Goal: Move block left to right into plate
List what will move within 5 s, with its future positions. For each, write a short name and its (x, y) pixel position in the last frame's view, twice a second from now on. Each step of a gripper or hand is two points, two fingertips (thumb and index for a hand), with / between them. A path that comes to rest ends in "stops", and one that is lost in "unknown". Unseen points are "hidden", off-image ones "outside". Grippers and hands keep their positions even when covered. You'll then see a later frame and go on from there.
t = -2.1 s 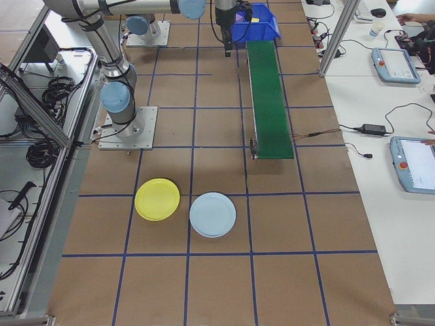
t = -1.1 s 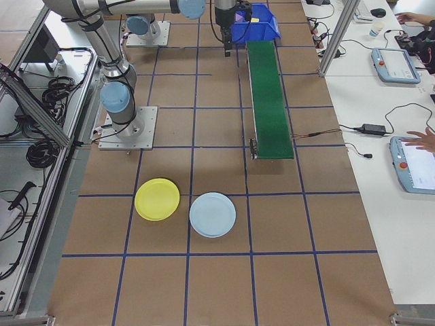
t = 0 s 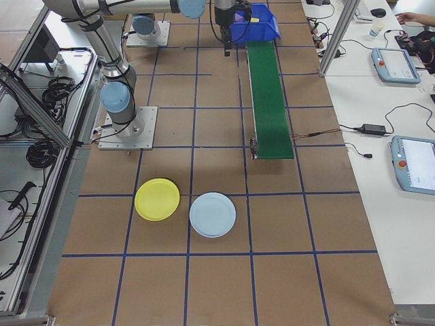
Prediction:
yellow block: (254, 22) (254, 22) (254, 22) (254, 21) (255, 19) (253, 14) (247, 3) (251, 10) (256, 22) (262, 34) (263, 43)
robot's left gripper: outside/(241, 6) (256, 9)/(251, 18) (259, 18)/(254, 26) (259, 19)/(254, 27) (254, 25)/(252, 28) (255, 13)/(254, 16) outside (256, 8)/(255, 10) (263, 28)/(262, 30) (264, 30)/(261, 37) (262, 25)/(260, 31)
robot's right gripper: (225, 44)/(228, 56) (225, 44)/(228, 56) (224, 44)/(226, 56) (223, 44)/(226, 57) (223, 45)/(226, 57) (223, 45)/(226, 57) (224, 45)/(226, 58) (224, 46)/(227, 58) (224, 45)/(227, 58) (224, 45)/(226, 58) (230, 54)/(230, 69)

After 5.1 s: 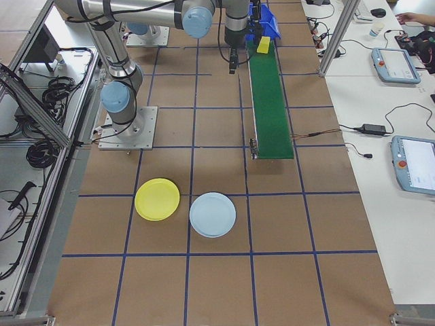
robot's left gripper: (260, 21)/(259, 27) (252, 4)/(250, 11) (250, 7)/(244, 14) (246, 14)/(237, 20) (246, 15)/(236, 21) (246, 17)/(236, 22) (245, 18)/(236, 24) (244, 19)/(235, 24) (241, 23)/(237, 26) (244, 21)/(240, 23) (252, 10)/(248, 13)
robot's right gripper: (233, 58)/(232, 73) (244, 71)/(241, 87) (264, 83)/(263, 101) (272, 87)/(271, 105) (274, 89)/(272, 107) (273, 88)/(272, 107) (274, 88)/(273, 106) (275, 85)/(275, 104) (268, 88)/(268, 106) (267, 92)/(266, 110) (276, 84)/(276, 103)

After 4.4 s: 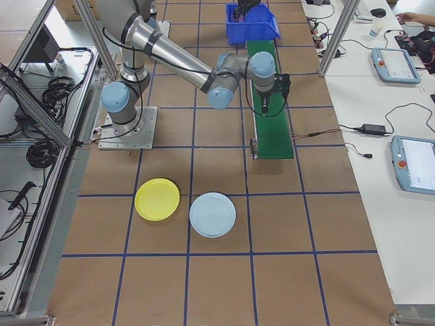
yellow block: hidden hidden hidden (268, 94) (269, 98) (270, 103) (270, 107) (271, 112) (271, 117) (240, 136) (201, 159)
purple block: (237, 19) (242, 19) (248, 18) (254, 18) (257, 28) (259, 40) (262, 48) (264, 52) (265, 56) (265, 60) (266, 64)
robot's left gripper: (243, 22)/(239, 25) (250, 11)/(247, 15) (257, 6)/(253, 10) (261, 14)/(257, 17) (264, 32)/(260, 35) (268, 33)/(260, 38) (268, 30)/(261, 36) (258, 7)/(252, 15) outside outside outside
robot's right gripper: (266, 91)/(266, 109) (274, 85)/(274, 104) (279, 83)/(279, 102) (279, 85)/(279, 104) (279, 88)/(278, 107) (278, 90)/(277, 109) (278, 93)/(277, 111) (278, 99)/(277, 113) (277, 108)/(277, 116) (262, 129)/(261, 139) (217, 143)/(213, 153)

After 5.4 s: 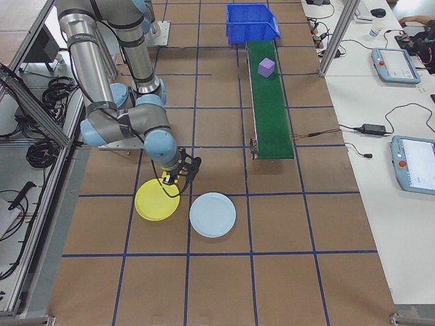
yellow block: (169, 177) (164, 187) (158, 198) stops
purple block: (266, 67) (267, 72) (268, 76) hidden hidden (268, 94) (269, 97) (270, 103) (270, 107) (268, 111) (266, 114)
robot's right gripper: (184, 164)/(178, 176) (169, 185)/(159, 205) (173, 181)/(164, 201) (224, 140)/(218, 160) (264, 101)/(260, 120) (276, 91)/(273, 110) (280, 94)/(279, 113) (280, 93)/(279, 112) (279, 92)/(276, 110) (272, 99)/(269, 116) (270, 105)/(269, 121)

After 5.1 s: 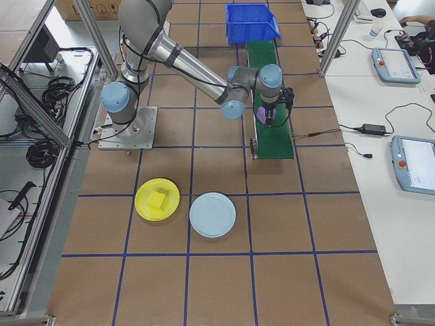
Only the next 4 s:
purple block: (266, 115) (268, 121) (269, 127) (250, 154) (223, 188) (208, 207) stops
human hand on the left: (405, 25)/(399, 22) (405, 25)/(399, 22) (405, 25)/(399, 22) outside outside outside outside (416, 12)/(406, 13) (416, 10)/(406, 11)
robot's right gripper: (269, 106)/(269, 122) (266, 113)/(269, 126) (266, 125)/(268, 130) (267, 150)/(267, 156) (223, 194)/(221, 207) (208, 198)/(203, 219) (219, 178)/(213, 198) (242, 108)/(236, 124) (247, 51)/(243, 67)

